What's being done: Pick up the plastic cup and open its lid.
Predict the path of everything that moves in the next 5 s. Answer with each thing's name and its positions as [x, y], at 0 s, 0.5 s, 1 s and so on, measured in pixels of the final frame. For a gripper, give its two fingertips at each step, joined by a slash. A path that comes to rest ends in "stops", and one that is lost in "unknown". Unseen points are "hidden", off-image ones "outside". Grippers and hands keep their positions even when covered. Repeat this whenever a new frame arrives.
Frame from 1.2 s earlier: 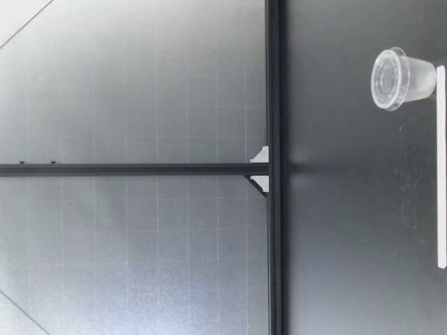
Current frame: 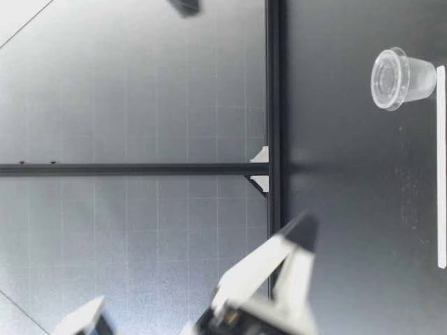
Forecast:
clear plastic cup with lid: [403, 79] [403, 79] [403, 79] [403, 79] [402, 75] [402, 77] [402, 82] [369, 103] [187, 155] [119, 181] [127, 178]
robot's left gripper: [299, 230]/[299, 230] [345, 169]/[382, 171] [367, 134]/[407, 128] [379, 110]/[421, 100] [384, 101]/[427, 89] [388, 92]/[431, 79] [395, 90]/[422, 81] [372, 108]/[393, 103] [198, 160]/[198, 161] [140, 181]/[131, 187] [146, 175]/[137, 180]
robot's right gripper: [166, 0]/[166, 0] [270, 39]/[270, 39] [318, 63]/[318, 63] [346, 57]/[346, 57] [373, 45]/[373, 45] [378, 59]/[378, 59] [380, 57]/[380, 57] [234, 56]/[234, 56] [43, 26]/[38, 33] [111, 82]/[32, 88] [135, 117]/[52, 119]

